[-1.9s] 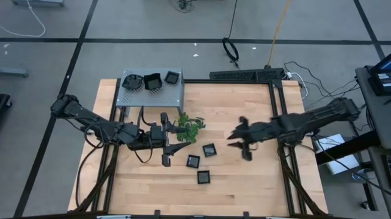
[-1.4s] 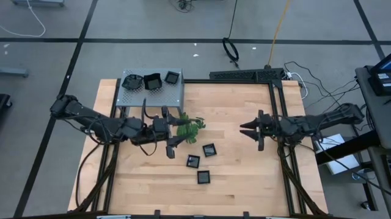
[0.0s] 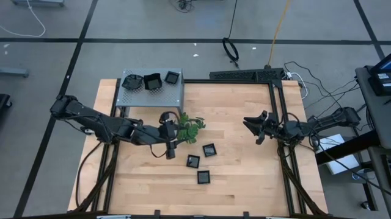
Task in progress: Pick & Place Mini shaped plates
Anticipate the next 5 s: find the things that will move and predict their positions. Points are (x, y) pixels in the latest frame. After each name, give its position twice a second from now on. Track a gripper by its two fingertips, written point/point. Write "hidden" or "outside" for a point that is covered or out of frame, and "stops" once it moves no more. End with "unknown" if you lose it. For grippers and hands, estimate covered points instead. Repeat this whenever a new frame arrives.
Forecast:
small black square plate: (193, 161) (193, 161) (193, 161) (194, 161) (195, 162) (191, 143) (185, 111) (179, 79) (176, 74) (173, 76) (172, 77)
robot's left gripper: (187, 129)/(189, 139) (190, 152)/(188, 161) (193, 160)/(191, 169) (194, 165)/(192, 173) (193, 167)/(193, 170) (199, 164)/(199, 164) (193, 114)/(193, 115) (185, 83)/(186, 83) (175, 71)/(176, 71) stops

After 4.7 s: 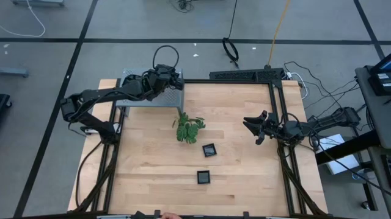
robot's left gripper: (175, 72)/(175, 72) (174, 74)/(175, 74) (175, 73)/(175, 74) (173, 75)/(175, 75) (178, 68)/(182, 72) (193, 79)/(196, 84) (205, 109)/(208, 114) (207, 156)/(208, 161) (204, 168)/(204, 173) (204, 169)/(204, 175) (208, 172)/(208, 173)

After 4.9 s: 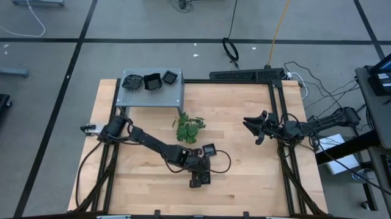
small black square plate: (204, 178) (217, 155) (214, 119) (199, 95) (184, 85) (169, 74) (169, 76) (170, 77) (170, 77) hidden (170, 77)
robot's left gripper: (205, 172)/(205, 173) (220, 159)/(220, 159) (216, 112)/(216, 112) (188, 80)/(189, 80) (169, 68)/(169, 69) (166, 70)/(166, 70) (166, 73)/(166, 73) (166, 72)/(167, 73) (167, 64)/(172, 67) (187, 74)/(189, 81) (204, 120)/(205, 128)

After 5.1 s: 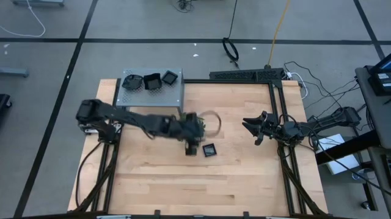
small black square plate: (210, 150) (210, 150) (211, 151) (213, 153) (218, 131) (201, 93) (178, 80) (172, 76) stops
robot's left gripper: (206, 130)/(206, 138) (213, 150)/(213, 157) (210, 152)/(211, 158) (214, 157)/(214, 158) (221, 135)/(221, 136) (204, 98)/(204, 99) (180, 83)/(180, 83) (175, 78)/(175, 78) (175, 76)/(175, 76) (173, 77)/(173, 78) (172, 76)/(175, 78)

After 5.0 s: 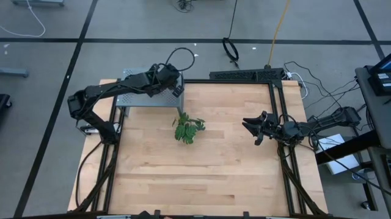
robot's left gripper: (172, 76)/(175, 78) (169, 68)/(172, 72) (135, 77)/(139, 80) (133, 83)/(137, 85) (132, 83)/(135, 84) (132, 86)/(135, 88) stops

